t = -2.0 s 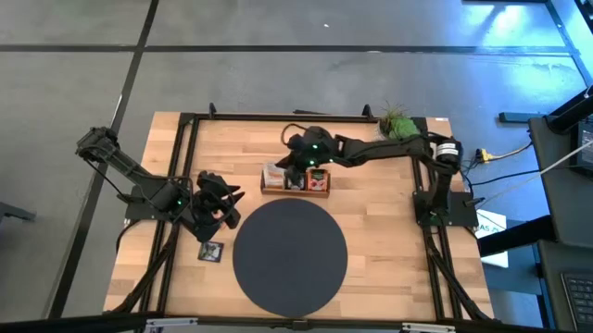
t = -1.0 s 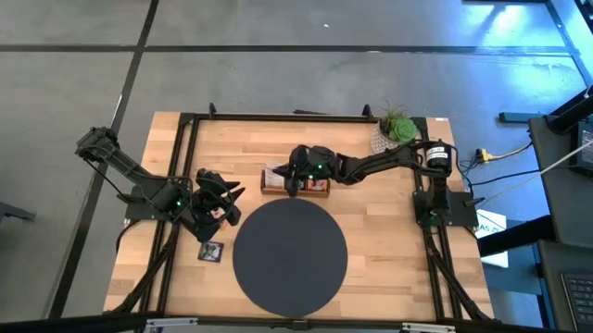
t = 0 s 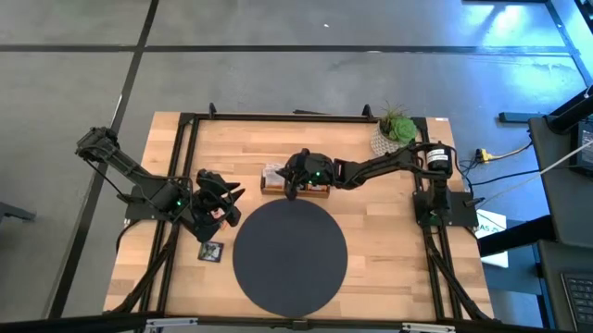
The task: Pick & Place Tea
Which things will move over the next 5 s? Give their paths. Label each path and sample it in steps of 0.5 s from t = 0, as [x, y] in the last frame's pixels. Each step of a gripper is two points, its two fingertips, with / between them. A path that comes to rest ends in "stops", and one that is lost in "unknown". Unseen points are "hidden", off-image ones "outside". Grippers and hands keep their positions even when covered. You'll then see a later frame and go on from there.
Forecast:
robot's left gripper: [241, 185]/[245, 189] [242, 188]/[246, 193] [242, 190]/[247, 195] [241, 206]/[244, 211] [237, 218]/[240, 223] [237, 218]/[240, 223] [238, 217]/[240, 223] [239, 217]/[240, 223] [240, 212]/[242, 218] stops
robot's right gripper: [276, 172]/[276, 172] [273, 169]/[274, 168] [276, 173]/[276, 173] [276, 175]/[276, 174] [277, 175]/[277, 175] [277, 175]/[278, 172] [278, 178]/[279, 176] [276, 170]/[279, 162] [279, 165]/[282, 161] [276, 167]/[279, 162] [275, 176]/[278, 171]

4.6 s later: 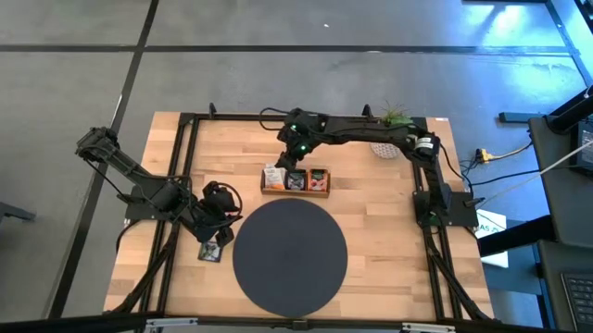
white and orange tea packet: [273, 177] [273, 177] [274, 173] [275, 160] [274, 171] [273, 175] stops
robot's left gripper: [241, 211]/[243, 217] [241, 211]/[243, 217] [241, 211]/[243, 217] [241, 211]/[243, 217] [240, 211]/[243, 218] [240, 213]/[242, 219] [240, 213]/[242, 219] [240, 213]/[242, 220] [238, 215]/[241, 221] [226, 216]/[228, 221] [213, 234]/[215, 240]
robot's right gripper: [276, 167]/[279, 163] [273, 174]/[276, 170] [273, 171]/[273, 171] [272, 150]/[272, 150] [275, 167]/[275, 167] [276, 171]/[276, 171] [278, 173]/[278, 172] [276, 180]/[277, 179] [272, 174]/[274, 168] [263, 177]/[265, 171] [259, 193]/[260, 187]

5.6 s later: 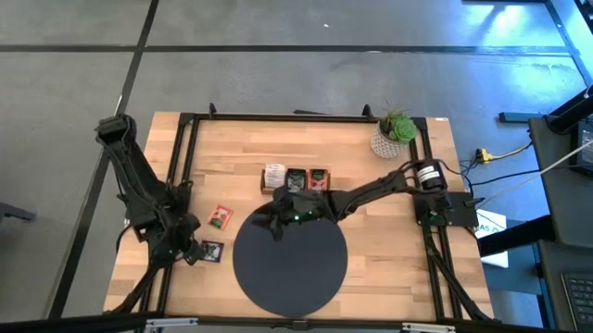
black tea packet: [211, 252] [211, 252] [211, 252] [211, 252] [214, 253] [218, 254] [221, 256] stops
robot's left gripper: [198, 250]/[201, 253] [200, 246]/[204, 249] [201, 246]/[205, 249] [201, 246]/[205, 249] [202, 247]/[206, 250] [209, 248]/[213, 250] [213, 251]/[217, 253] [219, 257]/[223, 259] [218, 257]/[220, 258] stops
robot's right gripper: [252, 221]/[255, 211] [236, 237]/[239, 223] [223, 249]/[225, 236] [218, 255]/[219, 247] [223, 253]/[224, 249] [224, 255]/[224, 250] [230, 257]/[231, 252] [231, 257]/[231, 252] [231, 256]/[231, 252] [229, 257]/[230, 252] [226, 239]/[227, 234]

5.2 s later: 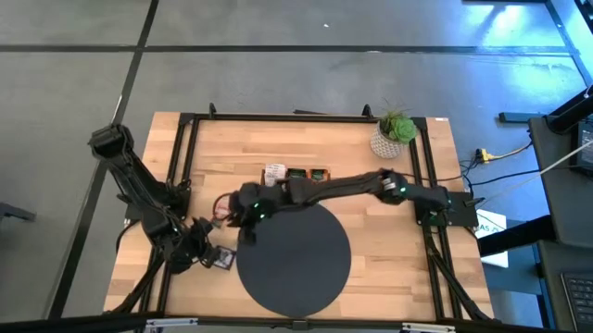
black tea packet: [221, 257] [240, 239] [258, 220] [273, 205] [284, 195] [295, 184] stops
robot's left gripper: [216, 254]/[216, 255] [228, 244]/[228, 244] [246, 223]/[246, 223] [278, 190]/[278, 190] [292, 173]/[292, 173] [297, 175]/[297, 175] [295, 172]/[295, 172] [296, 175]/[296, 178] [283, 172]/[284, 179] [242, 197]/[245, 202] [218, 212]/[222, 216]
robot's right gripper: [228, 227]/[228, 222] [256, 224]/[256, 218] [269, 228]/[270, 222] [318, 211]/[320, 207] [326, 212]/[328, 208] [326, 209]/[328, 204] [327, 208]/[328, 203] [327, 206]/[328, 201] [322, 202]/[324, 197] [310, 186]/[312, 181] [289, 195]/[290, 190]

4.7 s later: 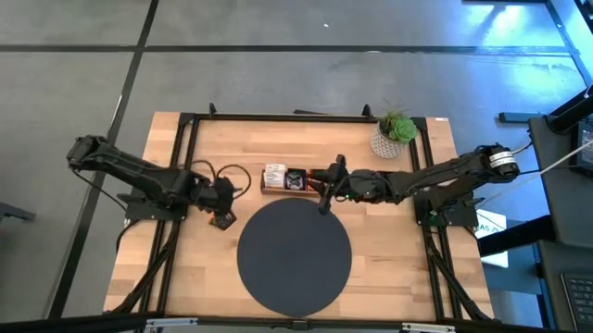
red tea packet: [220, 217] hidden hidden [221, 220] [224, 225] [228, 232] [233, 242] [238, 238] [239, 238] [241, 240] [245, 233]
robot's left gripper: [228, 206]/[232, 210] [216, 215]/[219, 219] [219, 229]/[222, 234] [220, 246]/[222, 252] [214, 217]/[218, 221] [223, 237]/[226, 241] [227, 244]/[229, 249] [234, 239]/[236, 244] [238, 238]/[240, 243] stops
robot's right gripper: [304, 181]/[307, 177] [276, 201]/[277, 196] [252, 212]/[253, 207] [240, 220]/[245, 212] [240, 223]/[245, 214] [241, 223]/[246, 214] [244, 229]/[250, 221] [245, 241]/[251, 236] [250, 238]/[257, 234] [254, 236]/[260, 231] [254, 233]/[257, 231]

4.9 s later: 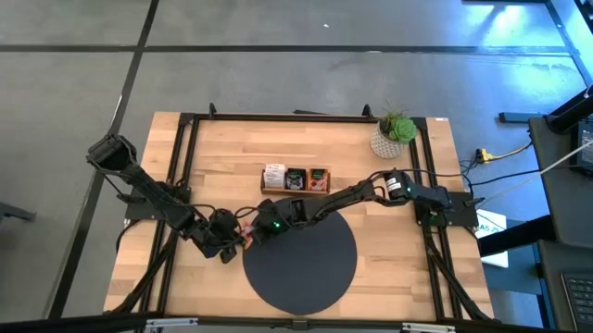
red tea packet: [243, 236] [254, 223] [265, 210] [267, 197] [257, 186] [247, 179] [243, 186] [246, 188] [260, 194] [273, 207] [283, 221]
robot's left gripper: [241, 237]/[243, 242] [241, 238]/[243, 243] [240, 229]/[242, 234] [239, 201]/[241, 206] [244, 187]/[243, 195] [252, 189]/[251, 197] [250, 189]/[249, 196] [249, 188]/[249, 189] [259, 193]/[259, 193] [270, 215]/[270, 215] [277, 222]/[277, 222]
robot's right gripper: [254, 234]/[257, 231] [255, 234]/[255, 234] [260, 224]/[260, 224] [281, 184]/[281, 184] [273, 177]/[273, 177] [264, 183]/[264, 183] [261, 188]/[261, 188] [261, 190]/[261, 188] [284, 205]/[285, 197] [284, 208]/[286, 192] [282, 220]/[282, 207]

